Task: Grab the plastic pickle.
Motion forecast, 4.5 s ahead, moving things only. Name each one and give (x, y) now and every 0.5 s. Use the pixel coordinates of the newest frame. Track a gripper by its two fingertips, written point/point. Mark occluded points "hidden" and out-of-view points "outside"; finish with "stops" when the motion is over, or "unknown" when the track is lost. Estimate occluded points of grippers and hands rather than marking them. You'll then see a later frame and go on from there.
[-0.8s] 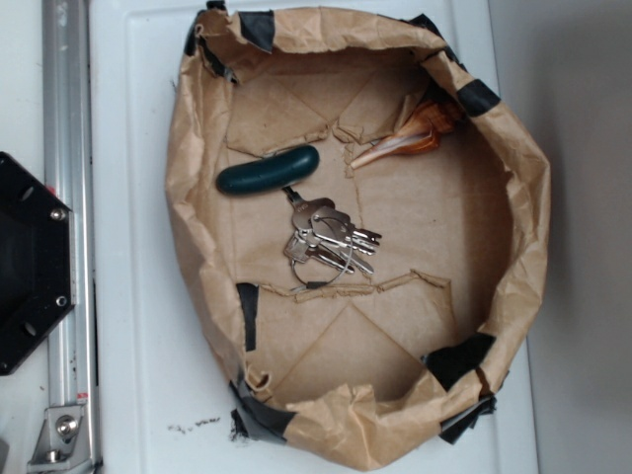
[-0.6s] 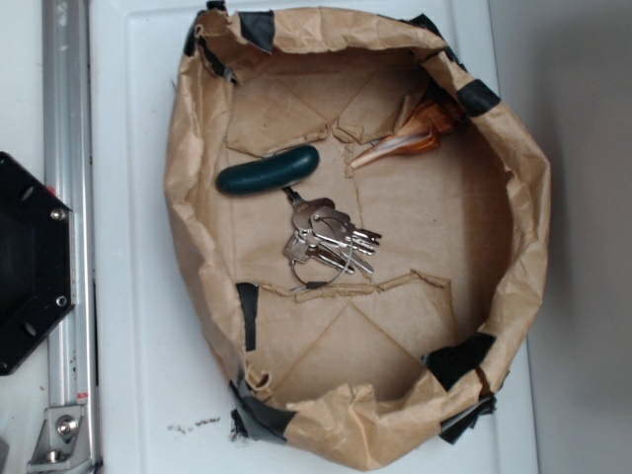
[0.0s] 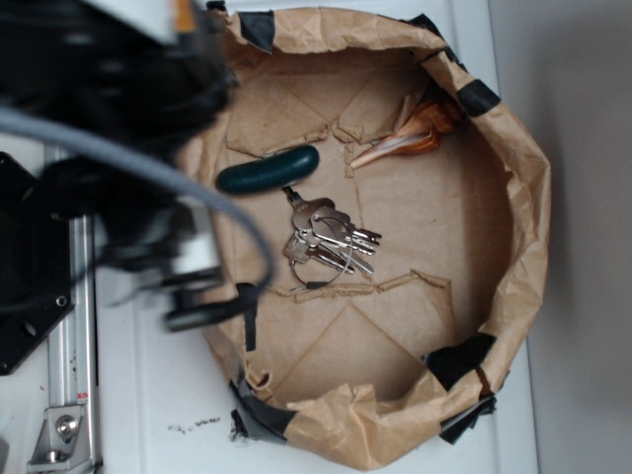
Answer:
black robot gripper: (188, 262)/(178, 123) (306, 234)/(285, 124) (282, 217)/(277, 129) (262, 203)/(269, 133) (274, 208)/(281, 146) (279, 210)/(289, 156) (278, 207)/(289, 157) (288, 208)/(297, 158) (305, 212)/(312, 161) (318, 215)/(324, 163)

